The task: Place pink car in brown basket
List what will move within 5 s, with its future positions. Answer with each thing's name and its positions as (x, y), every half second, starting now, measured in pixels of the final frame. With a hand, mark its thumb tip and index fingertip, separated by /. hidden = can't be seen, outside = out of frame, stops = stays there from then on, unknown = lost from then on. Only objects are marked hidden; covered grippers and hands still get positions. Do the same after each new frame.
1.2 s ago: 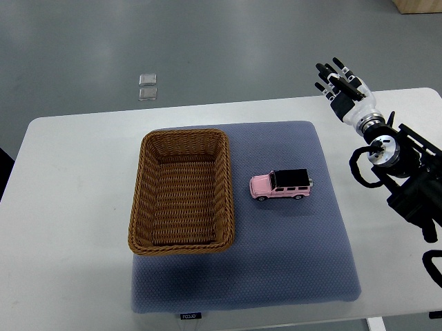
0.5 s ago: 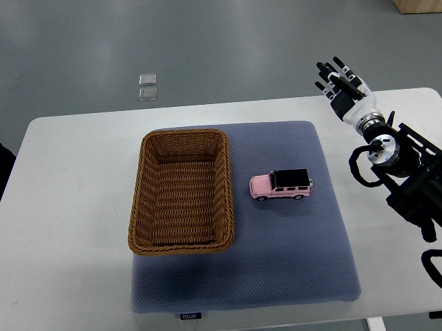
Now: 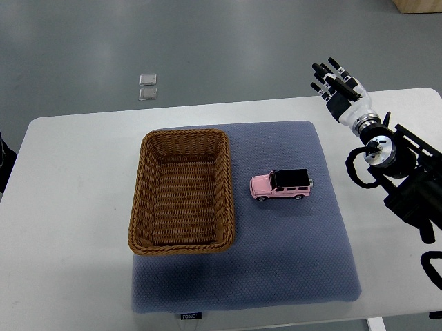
pink toy car with black roof: (281, 185) (281, 185) (281, 185) (281, 185) (281, 185) (280, 185) (280, 185) (278, 185) (277, 174) (265, 161) (226, 172)
black and white robot hand: (314, 66)/(330, 59) (308, 66)/(321, 41) (305, 116)/(293, 77) (307, 161)/(278, 123) (306, 181)/(275, 149) (304, 197)/(273, 169) (301, 197)/(274, 170) (296, 197)/(273, 171) (295, 186)/(273, 159) (284, 173)/(262, 145) (246, 183)/(223, 155)

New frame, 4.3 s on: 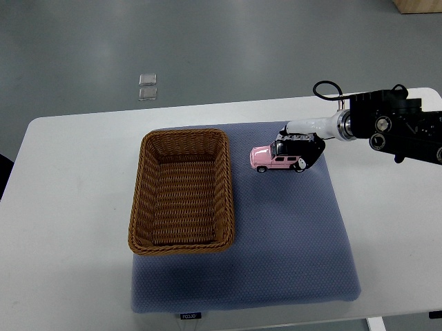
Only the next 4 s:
pink toy car with black roof: (280, 157) (241, 167) (202, 178) (180, 189) (181, 198) stops
black and white robot hand: (299, 170)/(278, 141) (261, 179)/(239, 151) (224, 189)/(199, 162) (202, 194)/(175, 168) (205, 194)/(174, 168) (215, 159)/(192, 125) (245, 100)/(243, 66) (305, 69)/(319, 54) (332, 68)/(347, 61)

